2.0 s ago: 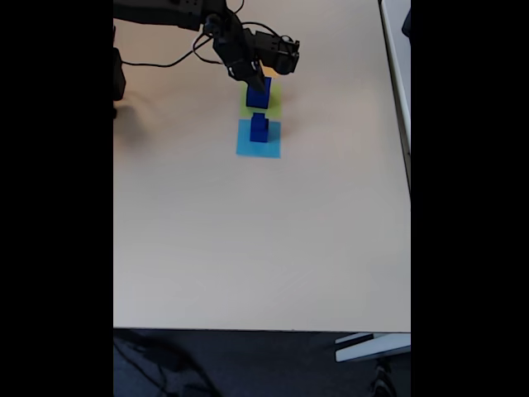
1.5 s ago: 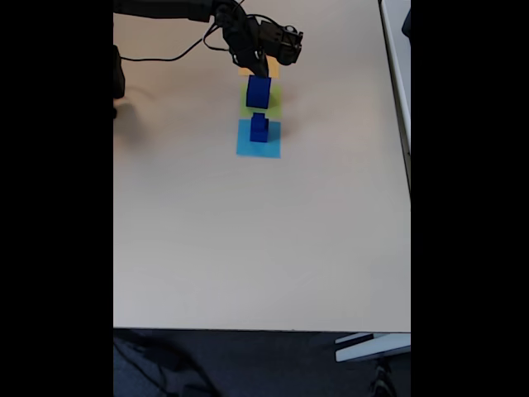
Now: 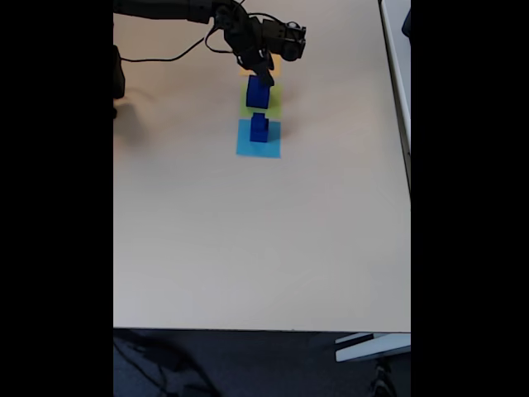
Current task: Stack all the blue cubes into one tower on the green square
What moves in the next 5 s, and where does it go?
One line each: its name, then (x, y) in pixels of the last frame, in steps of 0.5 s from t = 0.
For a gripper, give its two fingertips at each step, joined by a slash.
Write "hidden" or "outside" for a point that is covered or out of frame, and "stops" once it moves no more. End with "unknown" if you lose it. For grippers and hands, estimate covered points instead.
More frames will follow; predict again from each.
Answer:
small blue cube: (259, 121) (259, 121) (259, 121) (259, 121) (259, 121) (259, 121) (258, 119) (276, 81) (283, 43) (274, 40) (263, 48)
gripper: (274, 74)/(274, 85) (282, 85)/(282, 102) (270, 105)/(270, 120) (265, 111)/(265, 126) (263, 115)/(263, 127) (261, 116)/(261, 126) (261, 116)/(261, 122) (277, 85)/(277, 91) (288, 35)/(289, 41) (275, 33)/(275, 39) (267, 45)/(267, 52)

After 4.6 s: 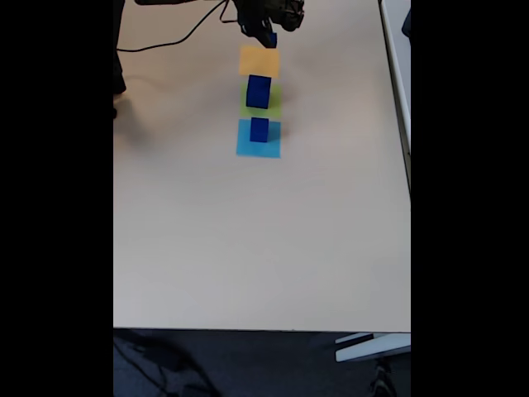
small blue cube: (271, 41) (260, 50) (260, 53) (261, 54) (262, 54) (262, 54) (262, 54) (262, 54) hidden hidden hidden
gripper: (274, 38)/(274, 44) (265, 47)/(264, 53) (263, 52)/(262, 58) (273, 41)/(273, 52) (292, 39)/(293, 52) (282, 58)/(283, 68) (272, 70)/(272, 79) (267, 75)/(267, 84) (263, 79)/(264, 88) stops

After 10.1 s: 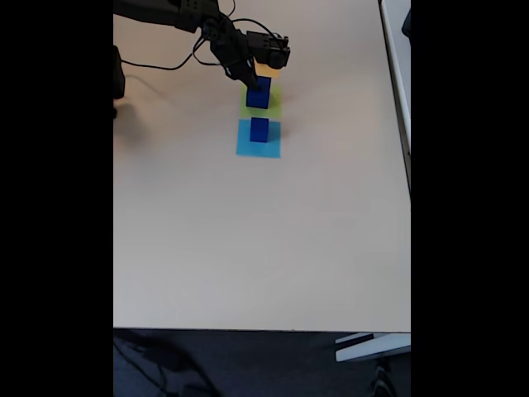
gripper: (258, 84)/(259, 89) (261, 82)/(262, 87) (261, 82)/(262, 87) (258, 84)/(259, 89) (259, 84)/(259, 85) (274, 61)/(274, 62) (272, 41)/(272, 42) (268, 44)/(268, 46) (264, 48)/(264, 49) (263, 49)/(264, 51) (264, 48)/(265, 55)

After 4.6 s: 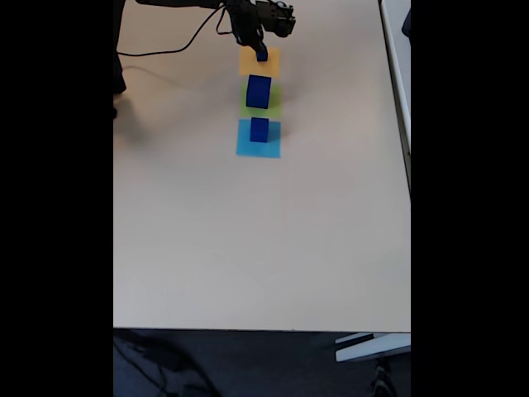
gripper: (263, 49)/(264, 51) (264, 48)/(265, 56) (266, 48)/(267, 56) (268, 44)/(270, 52) (295, 28)/(299, 37) (303, 74)/(308, 87) (274, 94)/(278, 112) (268, 110)/(271, 130) (271, 108)/(274, 128) (263, 119)/(264, 139) (261, 121)/(263, 140)

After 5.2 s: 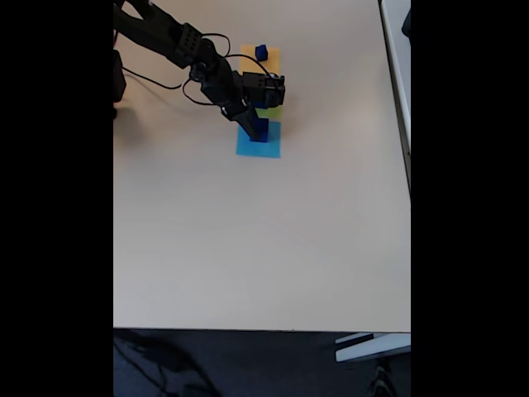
medium blue cube: (260, 130) (260, 126) (266, 108) (269, 77) (265, 77) stops
gripper: (259, 122)/(261, 140) (260, 122)/(261, 132) (265, 105)/(266, 115) (267, 74)/(269, 84) (266, 74)/(267, 84) (263, 72)/(263, 83) stops

